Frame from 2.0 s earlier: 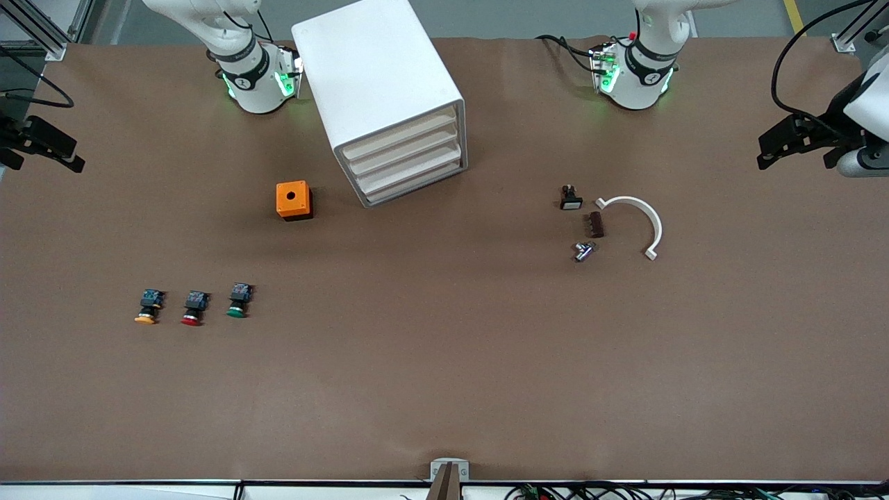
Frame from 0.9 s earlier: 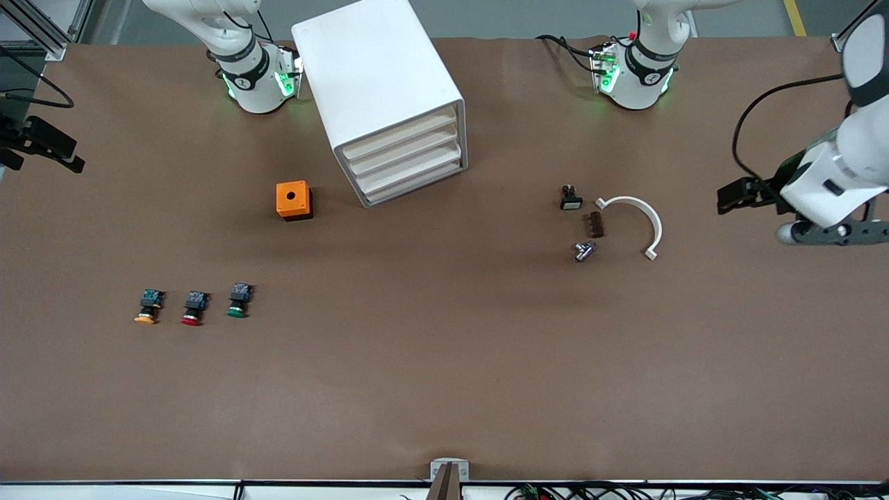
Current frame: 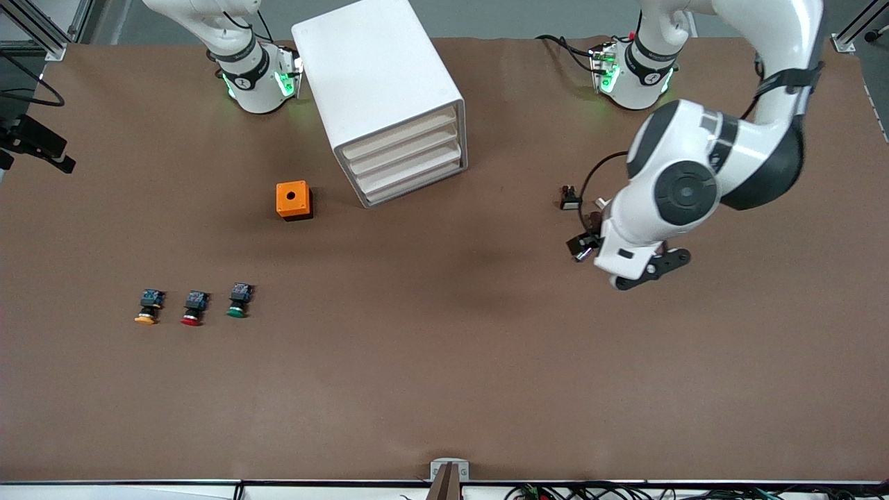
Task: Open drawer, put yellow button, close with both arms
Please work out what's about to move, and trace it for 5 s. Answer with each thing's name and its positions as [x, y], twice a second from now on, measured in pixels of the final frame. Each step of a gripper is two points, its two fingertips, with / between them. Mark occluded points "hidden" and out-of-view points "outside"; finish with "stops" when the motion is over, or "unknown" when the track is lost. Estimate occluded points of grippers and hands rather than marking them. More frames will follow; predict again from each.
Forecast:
yellow push button: [150, 306] [150, 306] [150, 306] [150, 306] [150, 306] [150, 306] [150, 306] [150, 306] [162, 277] [174, 245] [250, 226]
white cabinet drawer: [381, 83] [381, 83] [381, 83] [381, 83] [381, 83] [381, 83] [381, 83] [381, 83] [397, 120] [414, 159] [416, 165]
robot's left gripper: [579, 245]/[621, 227] [521, 231]/[554, 204] [478, 211]/[498, 175] [453, 196]/[458, 157] [442, 189]/[434, 156] [426, 162]/[418, 135] [414, 141]/[410, 131] [411, 136]/[410, 132] [423, 165]/[422, 160] [448, 209]/[447, 204] [460, 232]/[457, 215]
robot's right gripper: [12, 165]/[70, 168] [11, 176]/[68, 179] [45, 242]/[95, 244] [73, 291]/[116, 296] [111, 306]/[148, 311] [123, 301]/[159, 306] [128, 300]/[163, 304] [140, 300]/[158, 302] [137, 291]/[153, 294] [171, 235]/[187, 244] [292, 180]/[306, 193]

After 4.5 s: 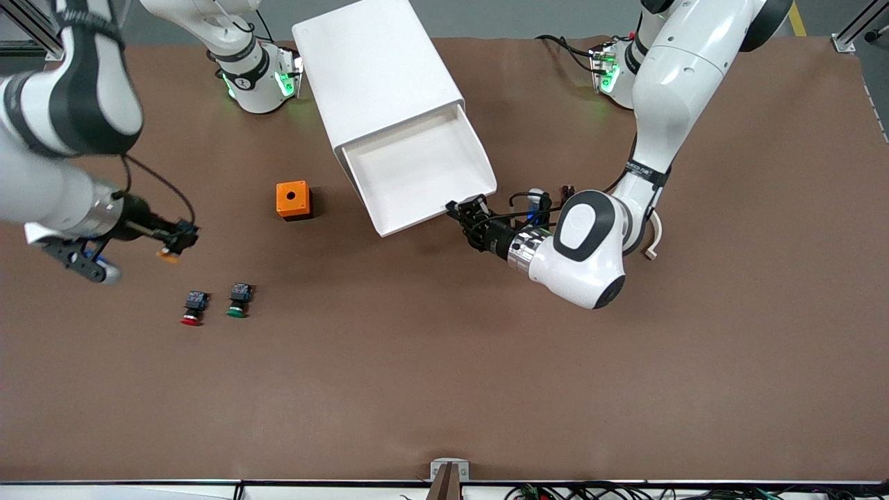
yellow push button: [175, 243] [256, 225] [337, 207] [417, 189] [426, 191] [426, 193] [426, 193] [426, 193] [426, 192] [423, 188] [413, 169]
white cabinet drawer: [415, 162] [416, 165] [417, 167] [418, 169] [418, 169] [418, 169] [418, 169] [418, 169] [417, 168] [415, 164] [407, 146]
robot's left gripper: [449, 210]/[448, 205] [461, 233]/[457, 215] [512, 283]/[508, 246] [563, 306]/[560, 265] [594, 320]/[595, 276] [579, 318]/[585, 276] [541, 306]/[564, 271] [479, 268]/[514, 245] [451, 253]/[488, 233] [427, 230]/[465, 213] [410, 210]/[448, 195]
robot's right gripper: [178, 230]/[193, 239] [302, 177]/[316, 190] [391, 157]/[402, 171] [426, 173]/[435, 188] [423, 173]/[441, 203] [350, 191]/[383, 222] [189, 219]/[236, 232] [51, 211]/[100, 212] [9, 202]/[68, 202] [6, 184]/[64, 186] [8, 166]/[67, 167]

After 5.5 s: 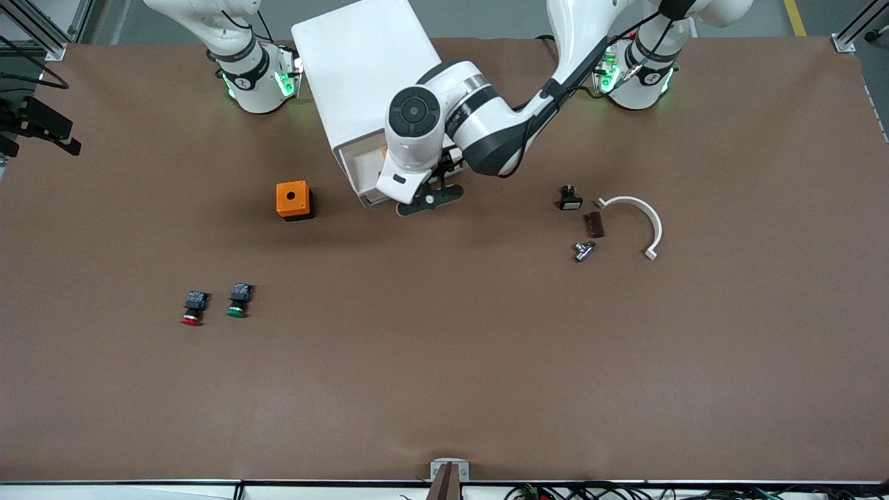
white cabinet drawer: [394, 119] [383, 90] stops
robot's left gripper: [397, 189]/[435, 177] [382, 165]/[421, 156] [377, 157]/[415, 147] [390, 191]/[428, 176] [515, 284]/[549, 256] [619, 298]/[660, 270] [718, 272]/[770, 248] [781, 211]/[843, 199] [769, 171]/[830, 162] [760, 167]/[821, 159] [753, 163]/[815, 159]

